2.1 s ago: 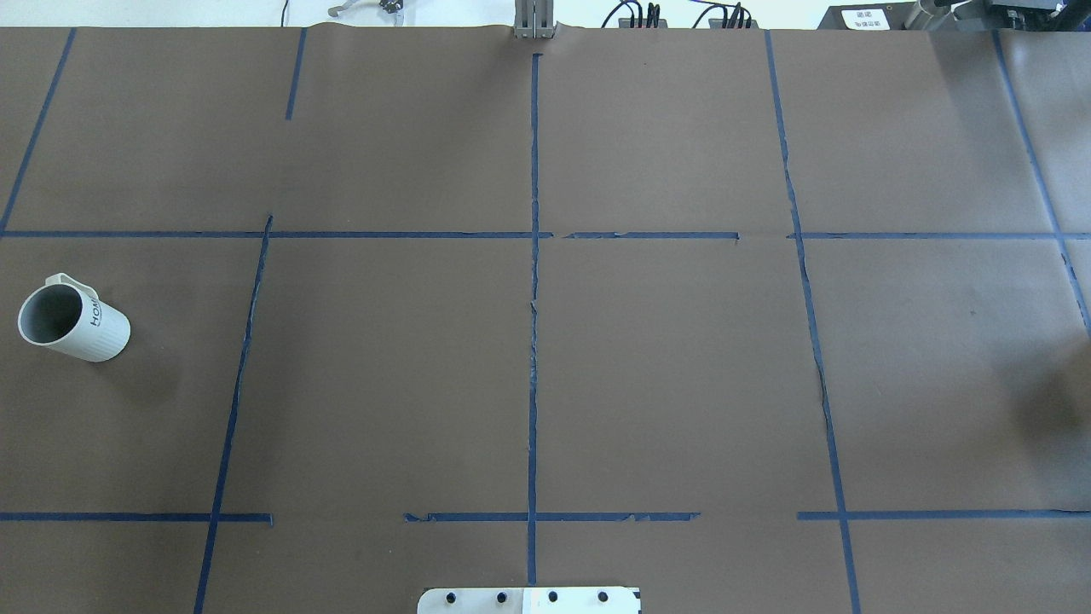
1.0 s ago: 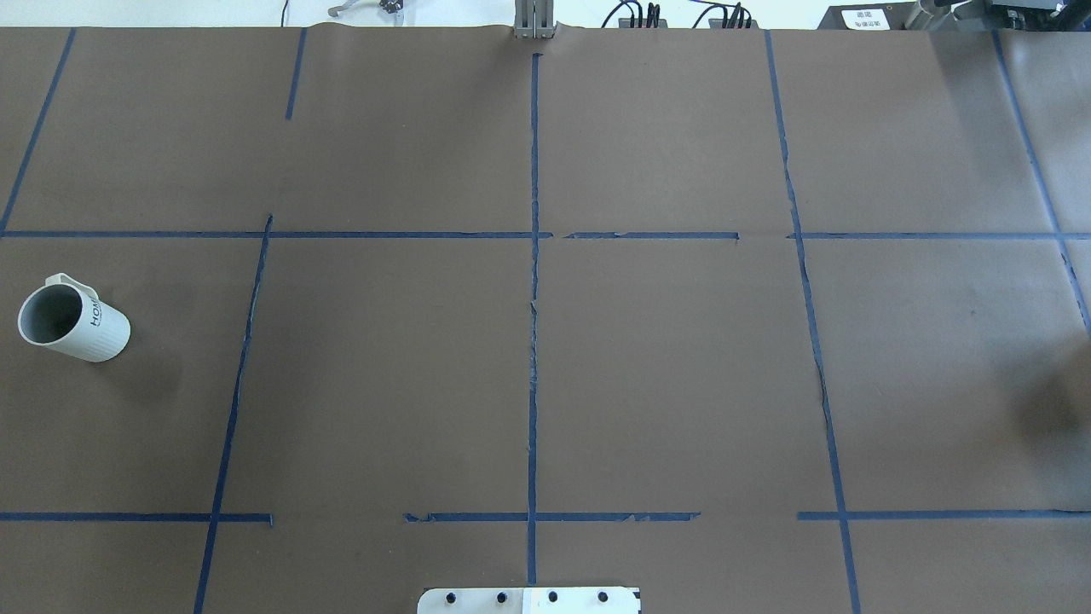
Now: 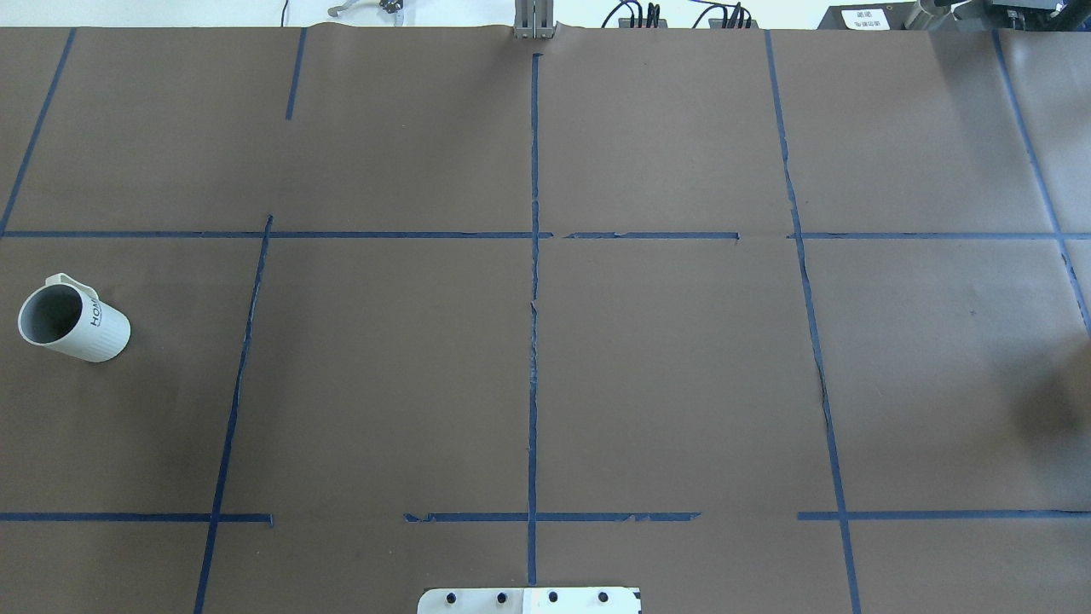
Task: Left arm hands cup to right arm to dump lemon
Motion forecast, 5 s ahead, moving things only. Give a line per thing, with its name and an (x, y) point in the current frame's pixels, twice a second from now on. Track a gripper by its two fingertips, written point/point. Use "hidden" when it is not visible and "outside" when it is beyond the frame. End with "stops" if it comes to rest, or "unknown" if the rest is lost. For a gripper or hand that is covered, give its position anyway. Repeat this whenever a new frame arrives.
white mug: (75, 319) (75, 319) (75, 319) (77, 306) (82, 277) (103, 241) (192, 196) (291, 190) (373, 211) (432, 220) (478, 225)
robot's left gripper: outside outside/(39, 298) outside/(57, 317) (24, 326)/(37, 326) (9, 308)/(11, 308) (54, 241)/(57, 241) (142, 187)/(145, 186) (256, 192)/(258, 191) (342, 224)/(345, 223) (395, 226)/(398, 224) (444, 235)/(446, 233)
robot's right gripper: outside outside outside outside outside outside (988, 164)/(1030, 123) (829, 162)/(862, 115) (657, 200)/(694, 151) (530, 255)/(576, 204) (504, 274)/(553, 223)

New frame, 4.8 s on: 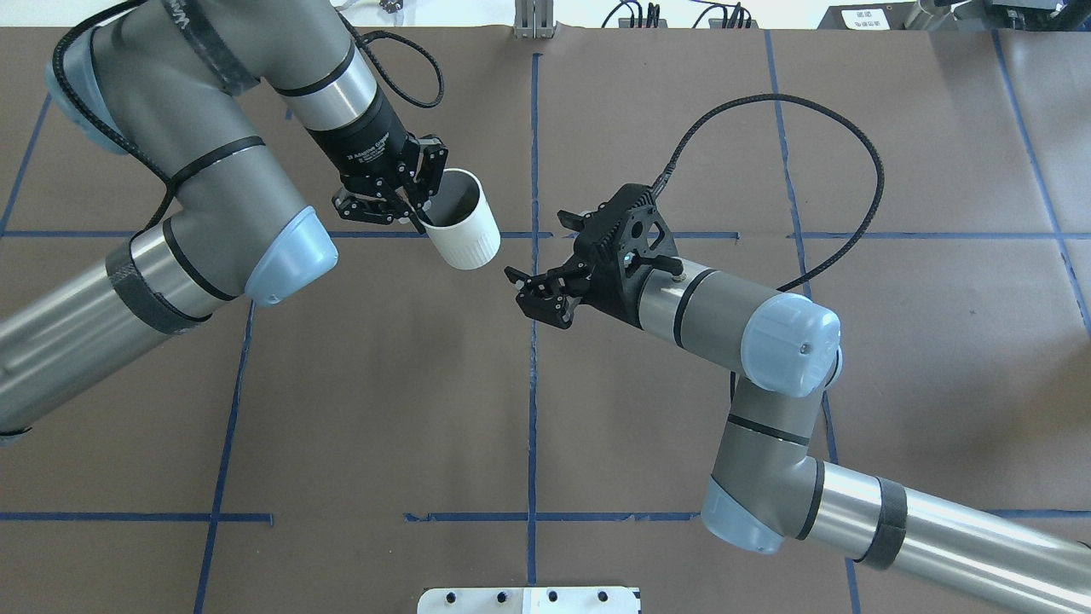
white mug: (459, 220) (500, 231) (520, 234) (532, 239) (527, 254) (530, 256) (578, 217) (701, 172) (874, 169) (1048, 214) (1084, 269)
yellow lemon: hidden hidden hidden hidden (532, 264) (537, 266) (573, 235) hidden hidden hidden hidden
robot's left gripper: (422, 228)/(425, 227) (465, 242)/(467, 240) (486, 252)/(488, 251) (498, 254)/(501, 252) (480, 256)/(508, 235) (394, 234)/(460, 187) (298, 238)/(365, 215) (184, 226)/(250, 231) (130, 232)/(197, 244) stops
robot's right gripper: (509, 270)/(557, 219) (504, 273)/(554, 222) (505, 270)/(555, 219) (505, 270)/(555, 219) (503, 271)/(546, 227) (507, 272)/(550, 228) (554, 226)/(600, 190) (672, 169)/(721, 143) (855, 153)/(911, 133) (1051, 201)/outside outside

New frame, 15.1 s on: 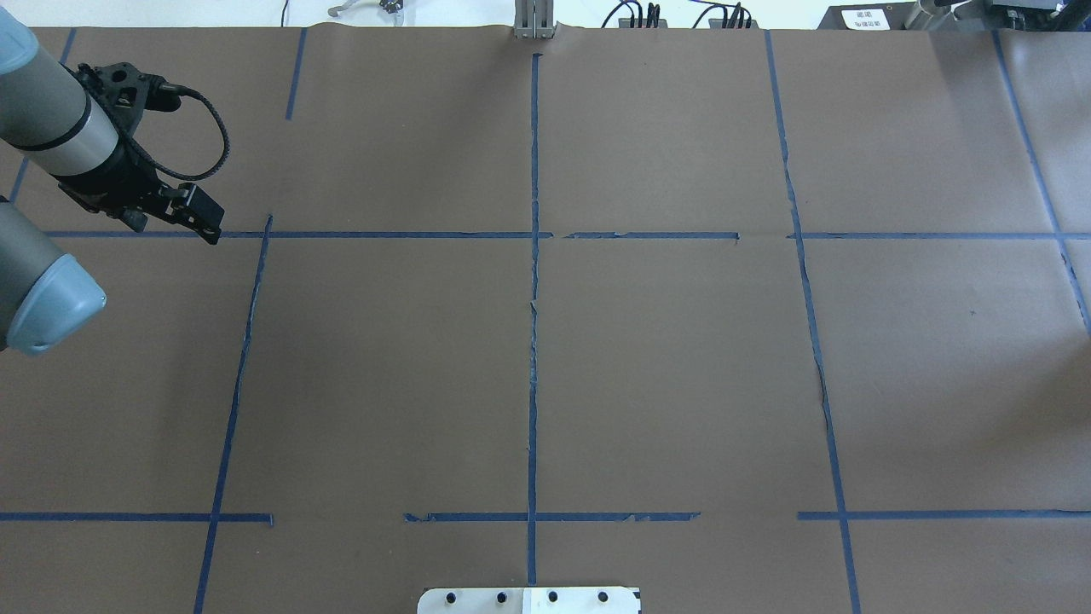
white mug: hidden hidden hidden (1084, 165) (996, 124) (814, 132) (649, 177) (557, 221) (520, 232) (507, 236) (502, 237)
robot's left gripper: (144, 225)/(213, 237) (142, 225)/(211, 237) (146, 226)/(214, 238) (158, 223)/(226, 235) (171, 214)/(239, 226) (187, 203)/(256, 214) (231, 185)/(300, 188) (296, 177)/(367, 166) (365, 206)/(432, 194) (401, 222)/(463, 208) (417, 229)/(472, 215)
robot's right gripper: outside outside outside outside (1003, 111)/(1049, 79) (799, 125)/(845, 94) (605, 188)/(653, 157) (525, 238)/(576, 206) (493, 248)/(544, 215) (480, 251)/(531, 217) (476, 251)/(527, 217)

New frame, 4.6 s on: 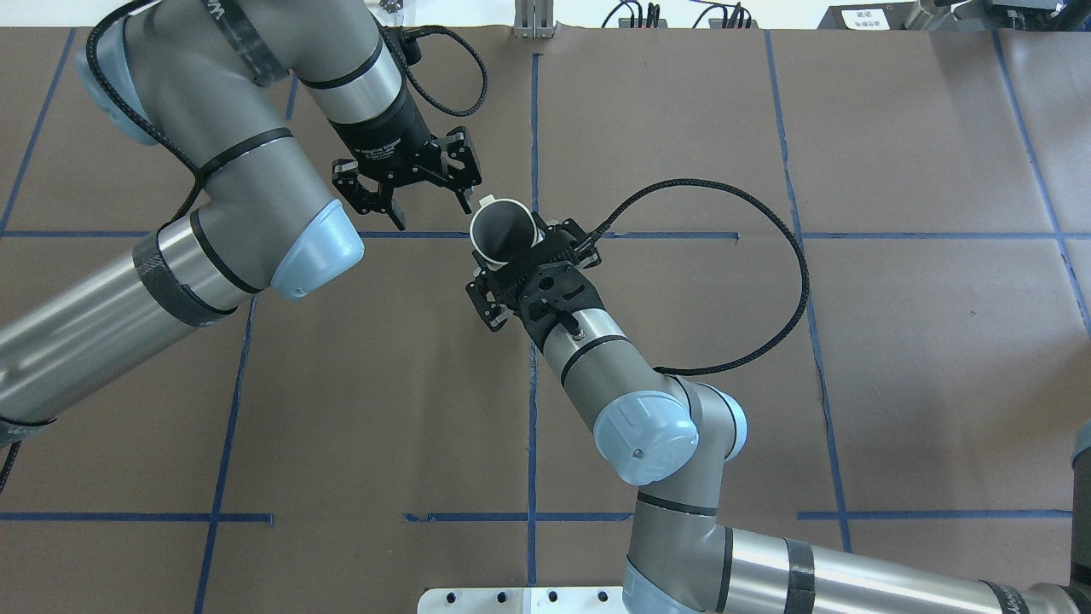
white mug: (505, 237) (502, 237) (499, 239) (495, 247) (492, 252) (488, 251) (483, 248) (482, 246) (457, 221) (394, 177) (312, 154)
robot's left gripper: (405, 224)/(465, 209) (424, 232)/(475, 218) (438, 240)/(481, 228) (443, 243)/(482, 233) (445, 246)/(477, 238) (451, 248)/(471, 243) (458, 246)/(463, 245) (453, 247)/(458, 245) (433, 227)/(436, 227) (342, 162)/(345, 162) (203, 141)/(206, 141)
robot's right gripper: (479, 252)/(530, 218) (474, 251)/(526, 217) (473, 251)/(525, 217) (469, 262)/(520, 227) (466, 267)/(518, 232) (465, 267)/(517, 233) (453, 262)/(504, 228) (451, 266)/(505, 229) (450, 272)/(512, 230) (447, 275)/(509, 233) (462, 236)/(526, 195)

